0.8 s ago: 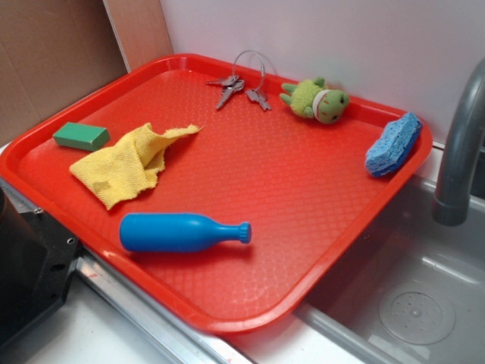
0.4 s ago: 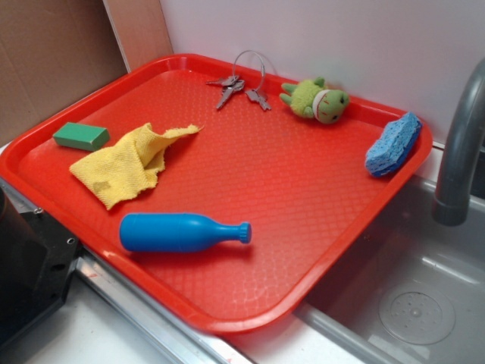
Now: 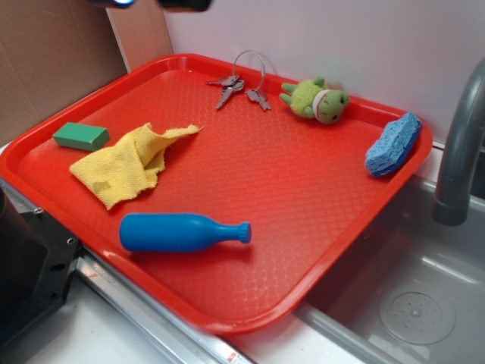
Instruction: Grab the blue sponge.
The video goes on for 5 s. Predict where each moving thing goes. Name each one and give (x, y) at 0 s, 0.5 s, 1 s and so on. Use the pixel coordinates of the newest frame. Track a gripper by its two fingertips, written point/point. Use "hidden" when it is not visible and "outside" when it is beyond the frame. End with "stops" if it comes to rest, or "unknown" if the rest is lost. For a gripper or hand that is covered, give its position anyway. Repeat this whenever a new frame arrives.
blue sponge: (393, 145) (393, 145) (393, 145) (393, 145) (393, 145) (393, 145) (393, 145) (393, 145) (393, 145) (400, 144) (351, 118)
robot's right gripper: (131, 4)/(189, 4) (166, 10)/(229, 1) (252, 51)/(319, 48) (311, 111)/(377, 117) (316, 138)/(381, 145) (313, 146)/(378, 154) (313, 143)/(378, 150) (343, 140)/(412, 139) (373, 144)/(439, 141) (385, 143)/(440, 143) (356, 129)/(399, 127)

